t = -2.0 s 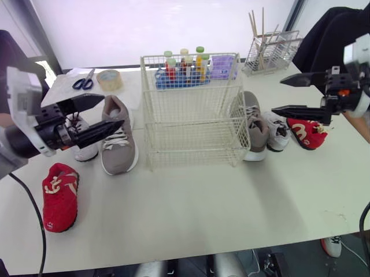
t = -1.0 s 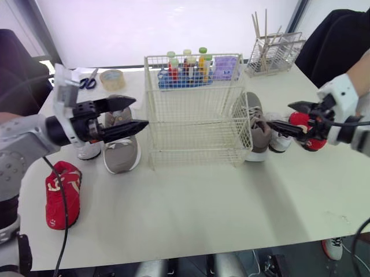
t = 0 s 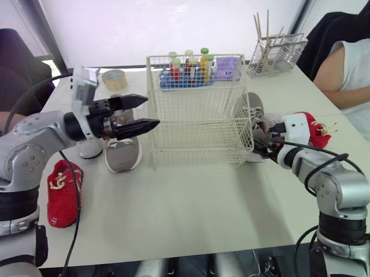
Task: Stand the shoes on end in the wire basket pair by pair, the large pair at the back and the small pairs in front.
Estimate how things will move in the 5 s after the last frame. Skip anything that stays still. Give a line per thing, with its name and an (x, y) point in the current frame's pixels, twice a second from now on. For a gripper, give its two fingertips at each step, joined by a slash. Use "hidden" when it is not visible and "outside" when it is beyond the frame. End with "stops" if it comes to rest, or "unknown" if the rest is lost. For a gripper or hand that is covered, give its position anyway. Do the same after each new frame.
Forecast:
large grey sneaker: (253, 126) (254, 106) (267, 12) (191, 44) (177, 60) (171, 66) (195, 38) (208, 35) (207, 31) (227, 13) (230, 41)
left gripper: (149, 99)/(161, 121) (149, 92)/(162, 115) (134, 63)/(147, 80) (116, 53)/(127, 62) (117, 61)/(127, 67) (120, 65)/(130, 67) (134, 59)/(142, 56) (146, 59)/(153, 56) (140, 65)/(148, 65) (132, 87)/(146, 97) (135, 91)/(150, 104)
right gripper: (265, 130)/(254, 140) (265, 114)/(258, 117) (295, 12)/(288, 13) (249, 43)/(241, 60) (235, 50)/(230, 71) (231, 59)/(228, 80) (252, 65)/(247, 71) (213, 36)/(209, 29) (219, 28)/(213, 23) (252, 5)/(243, 7) (241, 32)/(229, 51)

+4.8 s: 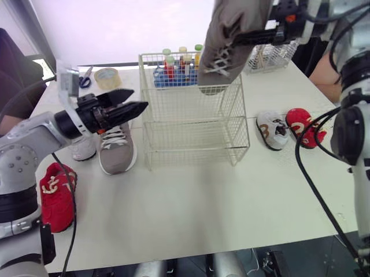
large grey sneaker: (233, 35) (226, 49) (219, 63) (216, 71) (219, 73) (221, 73) (224, 72) stops
large grey sneaker: (119, 135) (119, 135) (119, 135) (119, 135) (119, 135) (121, 133) (116, 110) (124, 48) (153, 12) (170, 26) (186, 40)
left gripper: (135, 91)/(149, 103) (136, 92)/(151, 105) (138, 91)/(153, 105) (116, 86)/(135, 98) (92, 79)/(105, 82) (106, 101)/(113, 100) (106, 90)/(110, 88) (92, 55)/(98, 53) outside outside (155, 12)/(190, 24)
right gripper: (243, 29)/(233, 40) (239, 38)/(222, 68) (240, 36)/(228, 70) (263, 13)/(254, 49) (224, 38)/(228, 87) (217, 39)/(219, 92) (215, 42)/(215, 95) (219, 44)/(216, 94) (223, 42)/(217, 93) (227, 42)/(220, 93) (231, 43)/(223, 94)

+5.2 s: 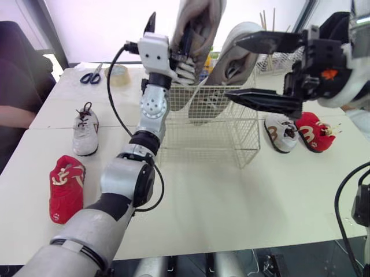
large grey sneaker: (193, 46) (189, 57) (186, 64) stops
small white shoe: (280, 132) (280, 132) (280, 132) (280, 132) (280, 132) (277, 132) (312, 42) (279, 37) (228, 57) (188, 68) (200, 40)
left gripper: (155, 12)/(190, 24) (153, 44)/(182, 52) (143, 71)/(167, 79) (135, 87)/(155, 100) (147, 96)/(163, 114) (151, 98)/(166, 117) (151, 82)/(166, 98) (151, 75)/(165, 85) (152, 71)/(164, 75) (155, 65)/(165, 63) (167, 47)/(174, 42)
right gripper: (233, 43)/(224, 94) (229, 44)/(220, 95) (249, 52)/(234, 92) (284, 79)/(262, 101) (286, 120)/(273, 134) (286, 128)/(278, 139) (329, 39)/(322, 48) (299, 30)/(295, 43) (249, 46)/(247, 64) (213, 59)/(212, 79) (229, 65)/(224, 65)

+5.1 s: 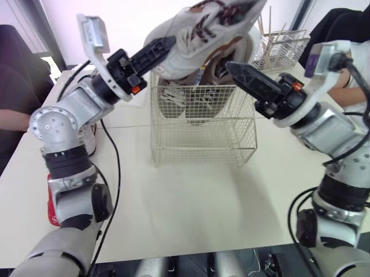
small white shoe: (202, 35) (192, 28) (187, 26) (193, 28) (198, 32) (204, 46) (225, 73) (228, 94) (222, 107) stops
left gripper: (169, 43)/(176, 38) (164, 36)/(169, 31) (160, 32)/(165, 27) (164, 34)/(169, 29) (167, 39)/(173, 34) (160, 53)/(168, 51) (147, 77)/(159, 81) (142, 86)/(155, 93) (136, 88)/(149, 95) (105, 101)/(115, 103) (73, 114)/(80, 112)
right gripper: (232, 66)/(226, 62) (220, 38)/(212, 27) (217, 36)/(211, 27) (219, 32)/(212, 23) (221, 30)/(215, 23) (225, 39)/(219, 38) (240, 56)/(234, 69) (241, 73)/(239, 95) (232, 86)/(234, 115) (213, 81)/(219, 121) (194, 76)/(205, 127)

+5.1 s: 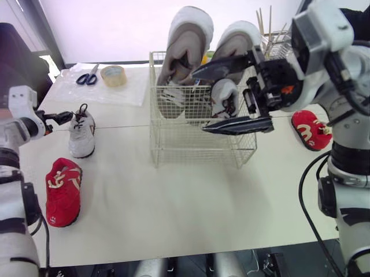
large grey sneaker: (224, 73) (225, 73) (227, 73) (227, 73) (227, 73) (227, 73) (229, 74) (234, 77) (234, 82) stops
large grey sneaker: (184, 62) (185, 62) (188, 62) (188, 62) (188, 62) (192, 64) (195, 65) (200, 68) (198, 74) (196, 74) (194, 73)
small white shoe: (224, 108) (225, 108) (227, 108) (227, 108) (227, 108) (227, 108) (229, 108) (235, 112) (235, 116) (234, 115) (232, 115)
small white shoe: (82, 134) (83, 130) (86, 118) (124, 84) (162, 51) (174, 66) (181, 73) (180, 87) (184, 99) (183, 106) (183, 112)
small red shoe: (313, 132) (313, 132) (313, 132) (313, 132) (313, 132) (313, 132) (314, 133) (320, 137) (320, 141) (319, 140) (317, 139)
left gripper: (66, 116)/(73, 114) (76, 123)/(84, 121) (78, 111)/(84, 113) (108, 77)/(118, 76) (139, 43)/(151, 39) (154, 62)/(165, 63) (163, 70)/(173, 74) (163, 87)/(173, 90) (168, 95)/(177, 97) (163, 99)/(178, 105) (158, 104)/(179, 113)
right gripper: (191, 75)/(202, 129) (192, 74)/(201, 129) (192, 72)/(201, 126) (197, 65)/(203, 118) (202, 58)/(206, 110) (203, 59)/(206, 110) (203, 60)/(205, 110) (203, 59)/(204, 110) (203, 57)/(203, 109) (202, 56)/(202, 108) (201, 54)/(201, 107)

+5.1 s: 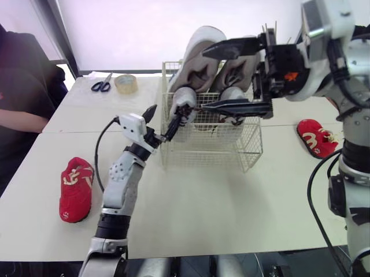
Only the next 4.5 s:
large grey sneaker: (232, 81) (232, 77) (232, 77) (228, 76) (224, 76) (223, 76) stops
large grey sneaker: (193, 73) (195, 68) (194, 68) (189, 68) (186, 68) stops
small white shoe: (232, 115) (232, 113) (232, 113) (228, 112) (224, 111) stops
small white shoe: (183, 114) (180, 113) (180, 113) (177, 113) (173, 113) stops
small red shoe: (317, 138) (319, 136) (319, 136) (315, 134) (310, 132) (317, 93) (286, 36) (204, 50) (182, 74) (184, 74)
left gripper: (157, 104)/(180, 114) (146, 112)/(166, 121) (143, 126)/(156, 145) (150, 126)/(163, 146) (157, 124)/(170, 146) (156, 112)/(170, 133) (148, 81)/(160, 99) (143, 61)/(153, 75) (147, 72)/(161, 84) (151, 77)/(162, 80)
right gripper: (201, 54)/(201, 107) (206, 57)/(206, 107) (312, 74)/(286, 94) (319, 106)/(300, 118) (323, 132)/(310, 137) (331, 100)/(319, 106) (312, 47)/(300, 57) (243, 47)/(238, 66) (220, 62)/(220, 81) (221, 57)/(220, 84)

